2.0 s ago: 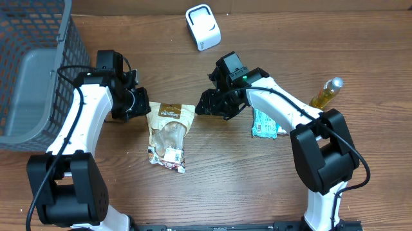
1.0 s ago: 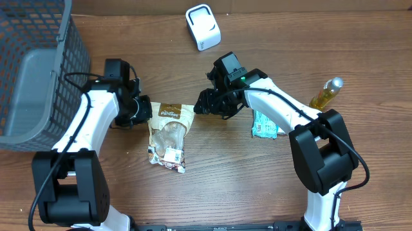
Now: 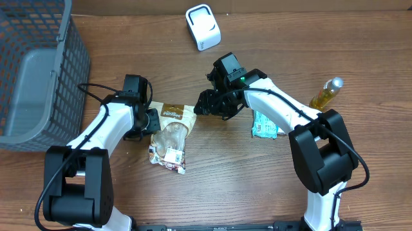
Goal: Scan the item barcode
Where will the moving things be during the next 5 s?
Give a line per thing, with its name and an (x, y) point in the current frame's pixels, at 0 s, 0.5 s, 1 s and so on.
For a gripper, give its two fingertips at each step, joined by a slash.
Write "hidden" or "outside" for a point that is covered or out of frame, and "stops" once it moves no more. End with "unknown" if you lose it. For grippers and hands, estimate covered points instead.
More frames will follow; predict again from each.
tan and clear snack pouch: (171, 136) (177, 136) (192, 143) (200, 147) (202, 149) (202, 149) (202, 149) (201, 149) (199, 148) stops
robot's left gripper: (150, 129)/(150, 129) (155, 129)/(155, 129) (173, 130)/(175, 129) (186, 131)/(188, 131) (180, 114)/(180, 114) (179, 138)/(179, 138) (175, 151)/(176, 151) (176, 153)/(176, 153) (175, 149)/(176, 149) stops
robot's right gripper: (198, 112)/(212, 113) (202, 112)/(216, 113) (204, 111)/(220, 111) (208, 112)/(224, 112) (210, 114)/(227, 115) (210, 126)/(230, 125) (206, 131)/(227, 129) (205, 133)/(229, 131) (196, 134)/(219, 134) (191, 136)/(205, 137) (192, 136)/(199, 137)

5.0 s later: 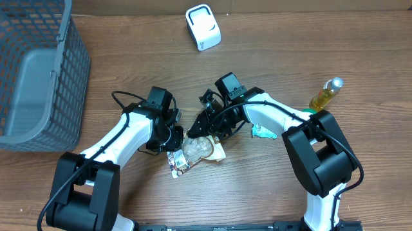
robot's left gripper: (177, 148)/(178, 148) (177, 147)/(179, 147) (177, 146)/(180, 146) (178, 146)/(178, 146) (147, 99)/(154, 98) (112, 92)/(126, 88) (102, 95)/(133, 85) stops
robot's right gripper: (192, 136)/(199, 137) (193, 136)/(198, 137) (194, 137)/(197, 137) (195, 137)/(197, 137) (197, 139)/(198, 139) (197, 139)/(198, 139) (197, 139)/(198, 139) (197, 139)/(198, 139) (197, 139)/(198, 139) stops

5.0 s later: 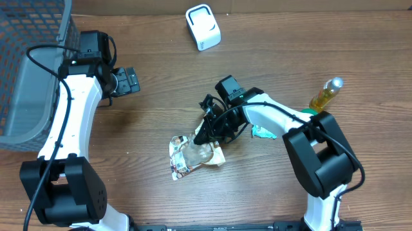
tan and clear snack pouch: (197, 150) (211, 142) (210, 143) (205, 145) (205, 145) (205, 146) (205, 146) (206, 146) (207, 146) stops
robot's right gripper: (199, 142)/(199, 142) (211, 134)/(211, 134) (210, 134)/(210, 134) (205, 136)/(205, 136) (205, 136)/(205, 136) (205, 136)/(205, 136) (204, 136)/(204, 136) (204, 136)/(204, 136) (207, 137)/(207, 137) stops

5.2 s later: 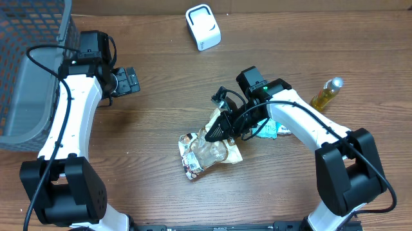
tan and clear snack pouch: (210, 147) (207, 151) (208, 150) (209, 148) (208, 146) (209, 141) (212, 132) (212, 130) (211, 130) (210, 127) (212, 99)
robot's right gripper: (209, 138)/(209, 138) (207, 142)/(207, 142) (210, 139)/(210, 139) (209, 138)/(209, 138) (208, 136)/(208, 136) (209, 133)/(209, 133) (212, 124)/(212, 124) (212, 123)/(212, 123) (212, 122)/(212, 122) (212, 121)/(212, 121) (213, 90)/(213, 90)

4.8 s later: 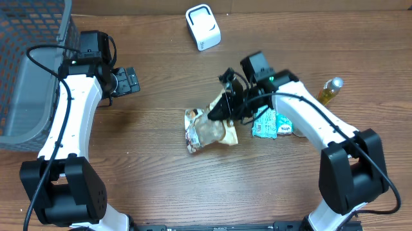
tan and clear snack pouch: (210, 125) (214, 61) (205, 31) (201, 23) (200, 25) (201, 34) (213, 85) (217, 114) (211, 123) (209, 127) (209, 127)
robot's right gripper: (212, 115)/(212, 115) (217, 53)/(217, 53) (200, 20)/(200, 20) (199, 25)/(199, 25) (199, 30)/(199, 30) (203, 24)/(203, 24) (215, 86)/(215, 86) (220, 102)/(221, 102) (217, 103)/(243, 99) (224, 90)/(252, 87) (223, 88)/(252, 84)

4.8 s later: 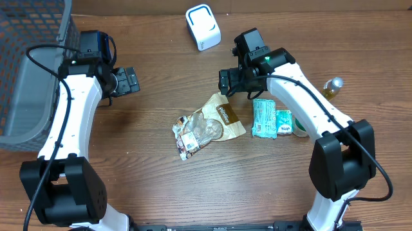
robot's left gripper: (102, 94)/(133, 85) (102, 94)/(133, 85) (102, 94)/(133, 85) (102, 94)/(133, 85) (102, 94)/(133, 85) (100, 91)/(131, 82) (100, 92)/(132, 83) (111, 122)/(140, 113) (122, 141)/(149, 132) (126, 142)/(154, 137) (135, 141)/(162, 143)

